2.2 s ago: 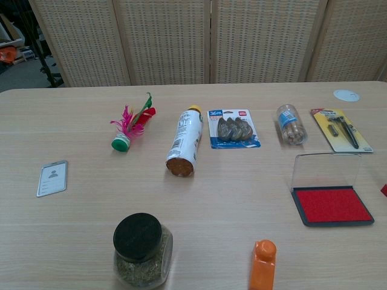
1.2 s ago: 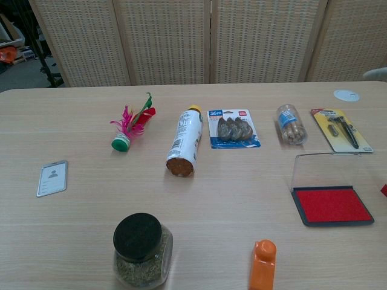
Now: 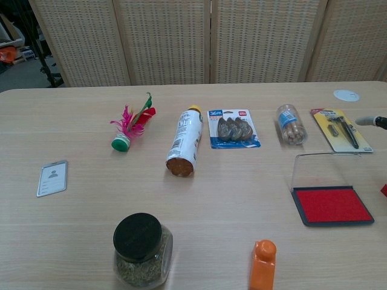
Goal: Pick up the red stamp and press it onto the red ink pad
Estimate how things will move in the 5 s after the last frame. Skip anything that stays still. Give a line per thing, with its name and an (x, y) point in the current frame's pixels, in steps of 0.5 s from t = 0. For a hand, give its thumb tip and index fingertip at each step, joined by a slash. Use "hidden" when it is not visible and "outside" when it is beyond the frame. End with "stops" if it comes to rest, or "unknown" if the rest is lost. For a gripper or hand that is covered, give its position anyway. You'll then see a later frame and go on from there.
grey and black robot hand: (386, 166)/(356, 121) (386, 170)/(359, 126) (386, 173)/(365, 129) (386, 171)/(365, 123) (386, 171)/(366, 123) (386, 172)/(377, 133) (386, 174)/(386, 150) (386, 175)/(386, 161) (386, 175)/(386, 164) stops

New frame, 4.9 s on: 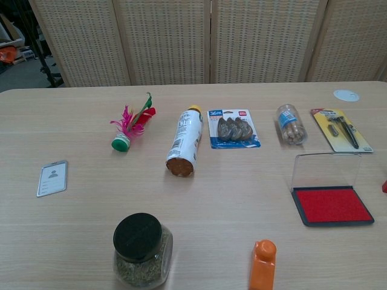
red and white stamp: (386, 182) (386, 182) (386, 182) (386, 182) (386, 178) (386, 167) (361, 160) (326, 169) (325, 183) (334, 193) (334, 194)
grey and black robot hand: (386, 175)/(386, 164) (386, 175)/(386, 164) (386, 175)/(386, 164) (386, 174)/(386, 164) (386, 171)/(386, 160) (386, 163)/(386, 153) (366, 157)/(362, 146) (330, 167)/(324, 156) (327, 181)/(321, 171) (337, 191)/(330, 181) (337, 192)/(331, 182)

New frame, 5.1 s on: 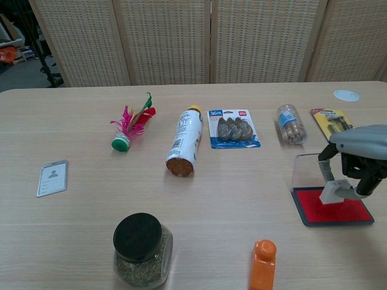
red and white stamp: (334, 195) (331, 196) (331, 200) (333, 200) (334, 186) (363, 166) (372, 173) (370, 176) (369, 178) stops
grey and black robot hand: (337, 192)/(331, 182) (334, 194)/(328, 184) (334, 201)/(328, 190) (335, 203)/(329, 192) (337, 187)/(331, 175) (367, 166)/(362, 154) (375, 173)/(371, 161) (373, 176)/(370, 165) (371, 178)/(368, 166) (374, 181)/(371, 168) (372, 175)/(369, 164)

